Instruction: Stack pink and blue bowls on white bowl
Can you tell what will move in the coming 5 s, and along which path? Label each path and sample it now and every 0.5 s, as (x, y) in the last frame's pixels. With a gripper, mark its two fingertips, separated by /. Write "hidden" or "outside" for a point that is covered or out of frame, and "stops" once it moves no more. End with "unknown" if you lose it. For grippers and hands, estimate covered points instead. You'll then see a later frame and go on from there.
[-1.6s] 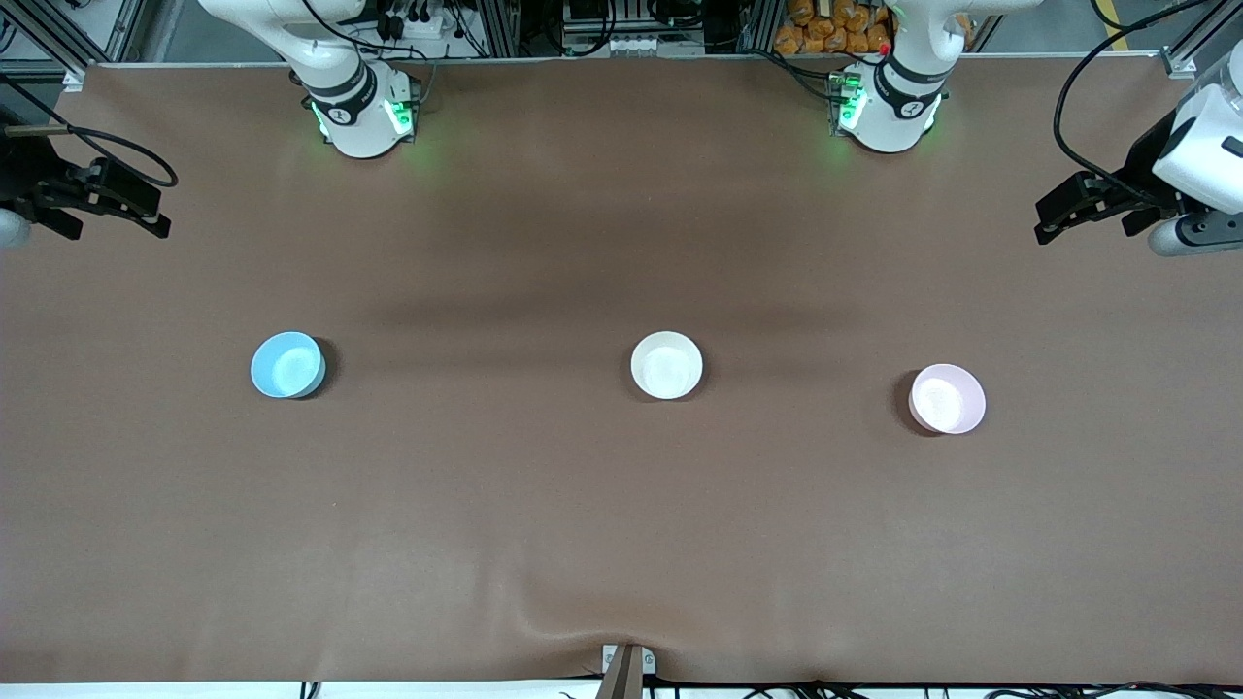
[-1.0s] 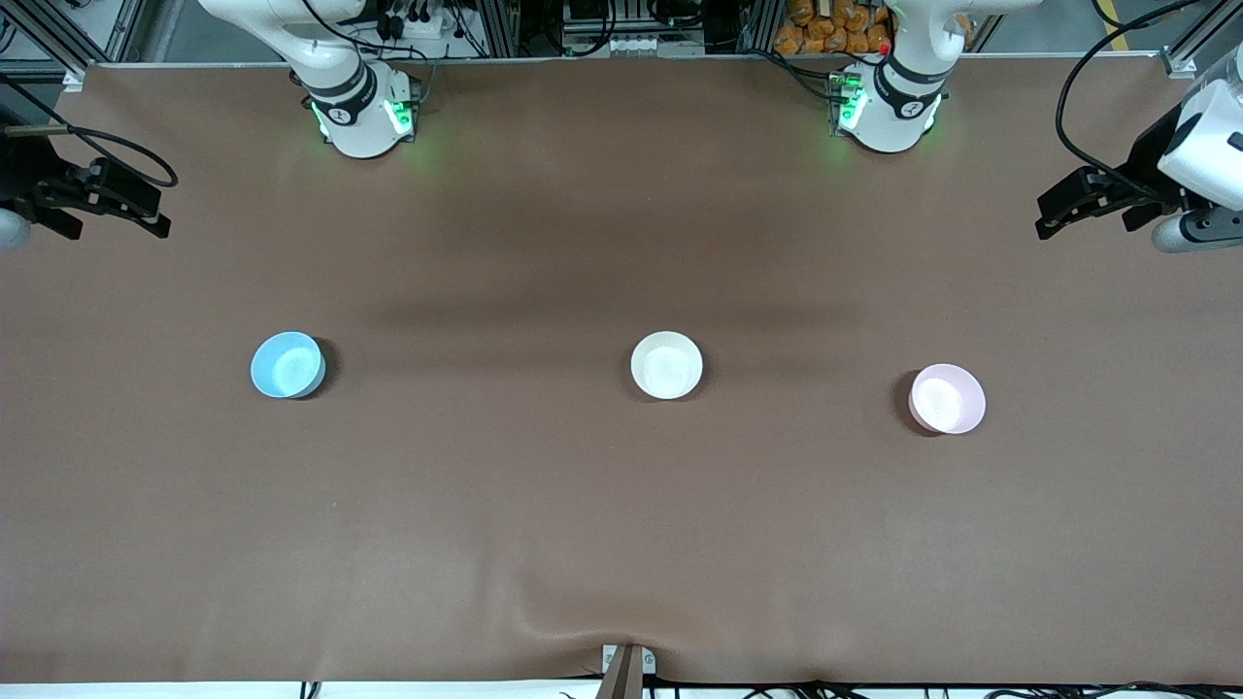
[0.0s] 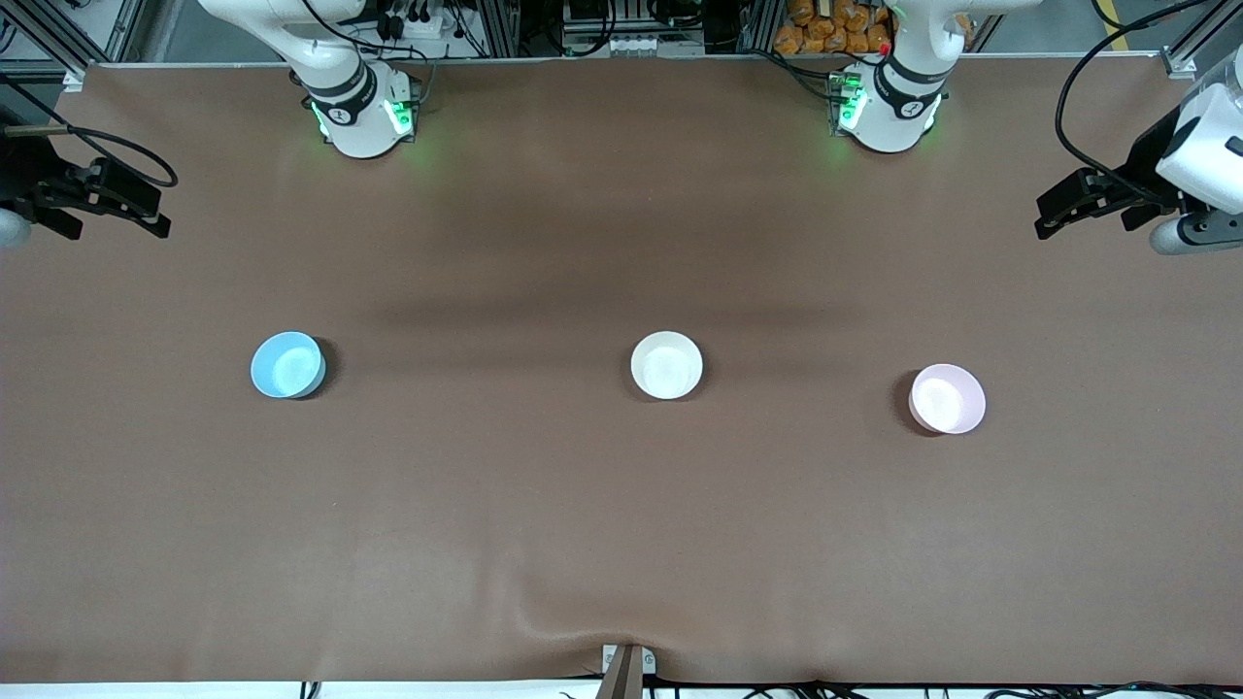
pink bowl: (946, 398) (946, 398) (946, 398) (946, 398) (946, 398) (946, 398) (946, 398) (940, 397) (917, 392) (888, 387) (793, 375)
robot's left gripper: (1042, 233)/(1122, 223) (1042, 241)/(1120, 231) (1033, 272)/(1106, 261) (1020, 333)/(1086, 322) (996, 382)/(1053, 374) (975, 392)/(1011, 387) (969, 395)/(999, 390) (971, 394)/(984, 392) (980, 399)/(981, 399) (922, 387)/(923, 387) (791, 364)/(792, 363)

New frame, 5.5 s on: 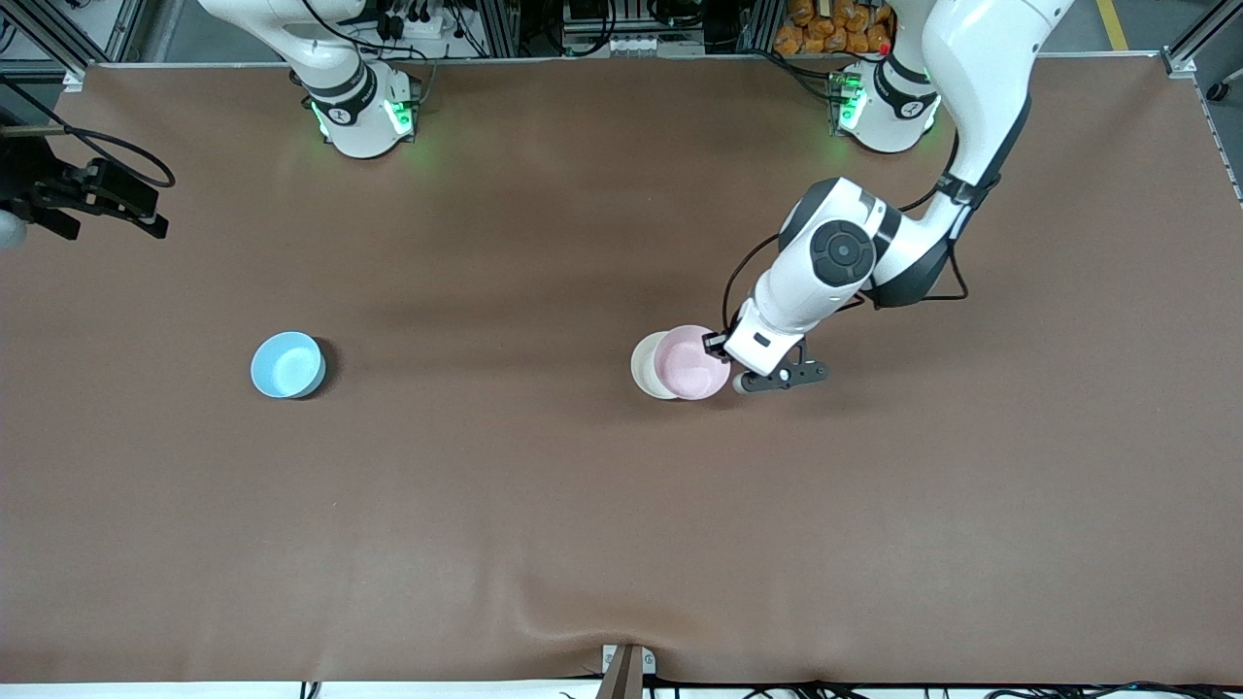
pink bowl: (691, 361) (671, 355) stops
robot's left gripper: (724, 357)/(725, 357) (704, 347)/(705, 347) (697, 348)/(698, 348) (696, 349)/(697, 349) (697, 355)/(708, 354) (750, 386)/(800, 374) (1005, 331)/(1076, 313) (1042, 295)/(1119, 279) (1069, 256)/(1147, 249) (1065, 234)/(1144, 228) (1064, 231)/(1142, 225)
robot's right gripper: (80, 232)/(162, 230) (80, 232)/(162, 230) (80, 232)/(162, 230) (80, 232)/(162, 230) (80, 232)/(162, 230) (79, 233)/(160, 232) (77, 266)/(150, 272) (109, 320)/(172, 325) (171, 350)/(224, 348) (214, 364)/(253, 360) (235, 367)/(261, 364)

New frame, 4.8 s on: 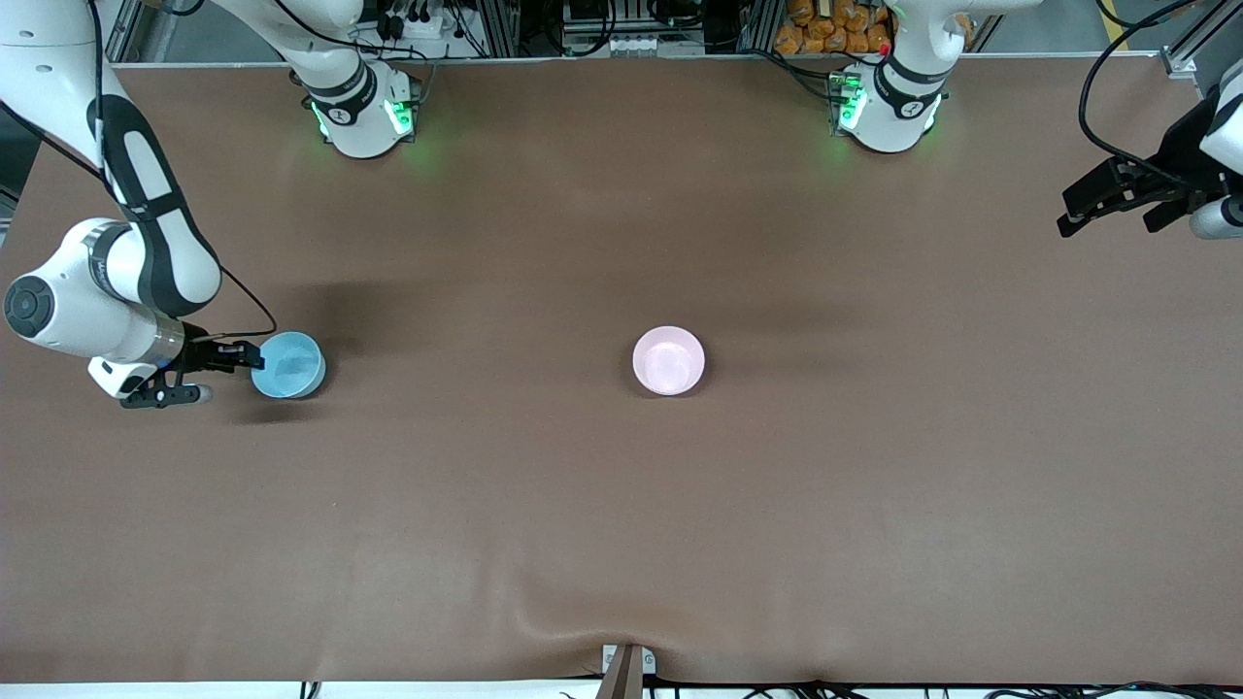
blue bowl: (288, 365) (288, 365) (307, 359) (396, 378) (514, 369) (633, 359) (658, 358) stops
robot's right gripper: (230, 366)/(258, 363) (248, 366)/(259, 365) (273, 360)/(274, 360) (362, 372)/(363, 372) (511, 343)/(512, 343) (620, 335)/(621, 335) (625, 351)/(626, 351) (628, 349)/(629, 349) (639, 335)/(640, 336) (632, 349)/(635, 351) (594, 347)/(630, 370)

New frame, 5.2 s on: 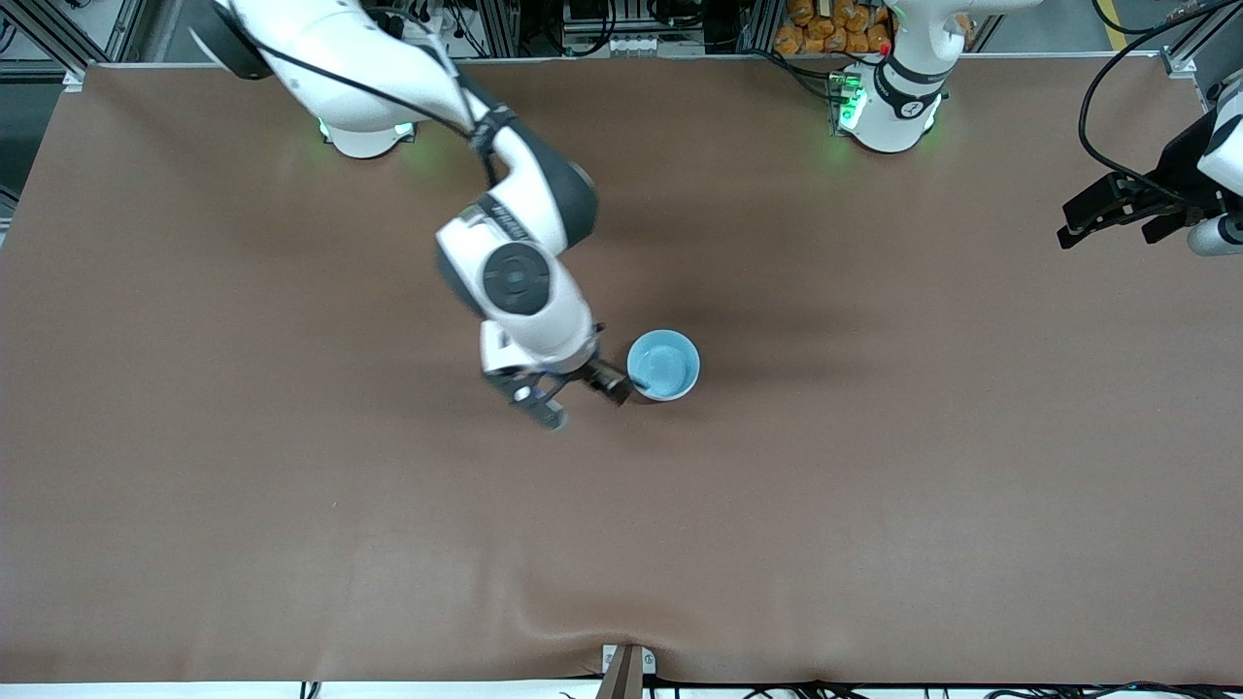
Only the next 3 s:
robot's left gripper: (1065, 242)/(1143, 236) (1065, 242)/(1143, 236) (1057, 228)/(1136, 224) (1048, 220)/(1128, 217) (1059, 219)/(1140, 217) (1052, 212)/(1133, 210) (1051, 211)/(1131, 209)
robot's right gripper: (566, 361)/(612, 394) (371, 431)/(420, 467) (201, 368)/(271, 387) (121, 249)/(203, 265) (138, 233)/(219, 247) (102, 226)/(187, 235) (90, 217)/(175, 221)

